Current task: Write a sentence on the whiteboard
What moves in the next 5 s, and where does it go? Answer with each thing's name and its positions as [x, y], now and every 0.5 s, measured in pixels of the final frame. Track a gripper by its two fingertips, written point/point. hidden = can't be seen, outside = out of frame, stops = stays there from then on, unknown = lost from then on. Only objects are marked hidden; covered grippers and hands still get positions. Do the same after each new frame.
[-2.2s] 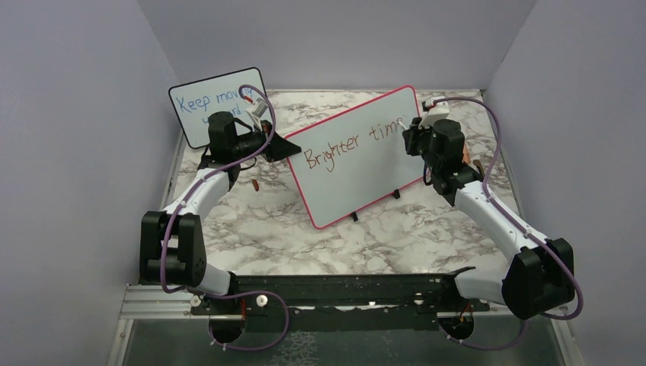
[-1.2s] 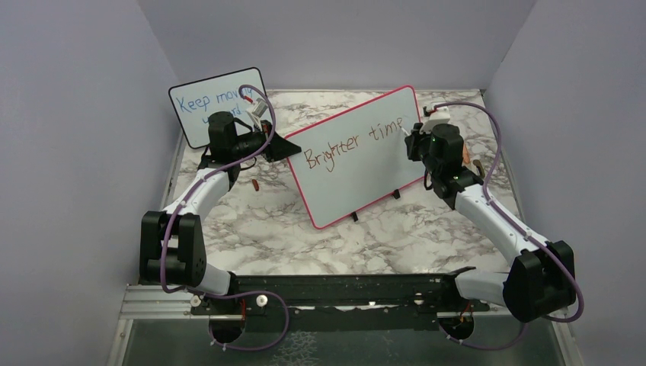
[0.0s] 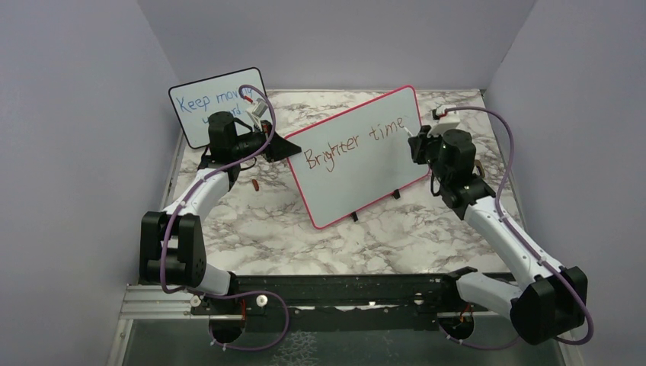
white marker pen: [415, 140] [392, 164] [373, 183] [362, 196] [357, 202] [355, 202] [350, 202] [346, 202] [344, 201] [342, 198] [339, 197]
robot's right gripper: [411, 139]/[414, 138] [389, 164]/[392, 163] [370, 182]/[373, 181] [359, 195]/[361, 194] [354, 202]/[357, 200] [353, 202]/[356, 200] [347, 201]/[350, 199] [345, 198]/[347, 197] [343, 198]/[346, 196] stops

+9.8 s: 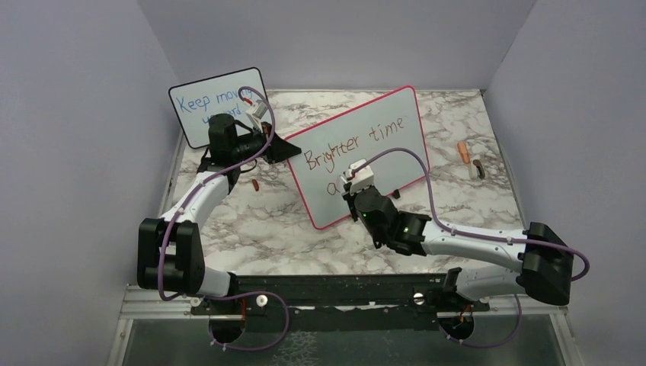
robot's right gripper: [347, 188]/[350, 187] [343, 185]/[346, 184] [343, 187]/[346, 186] [345, 193]/[347, 192] [349, 201]/[352, 200] [348, 200]/[351, 199] [347, 195]/[349, 193] [349, 192]/[352, 191] [352, 195]/[354, 194] [353, 198]/[356, 196] [357, 193]/[359, 192]

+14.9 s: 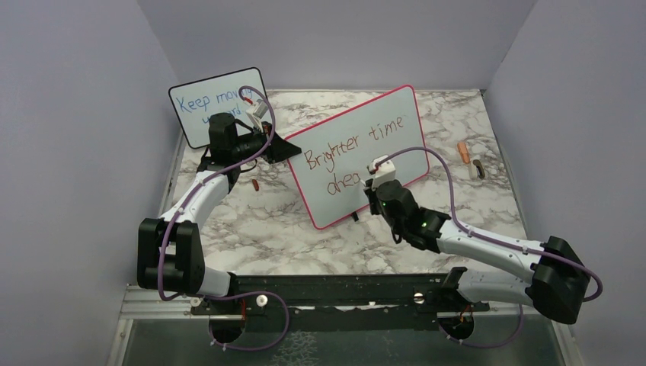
white marker pen: [371, 191] [376, 187] [378, 185] [376, 183] [376, 182] [374, 183] [373, 185] [375, 188] [377, 186] [374, 178] [373, 173]
robot's right gripper: [368, 189]/[371, 188] [371, 190]/[374, 189] [375, 182]/[378, 181] [373, 182]/[376, 181] [372, 181]/[374, 180] [370, 182]/[373, 181] [369, 184]/[372, 183] [371, 187]/[374, 186] [374, 185]/[377, 184] [372, 178]/[375, 177] [370, 172]/[372, 171]

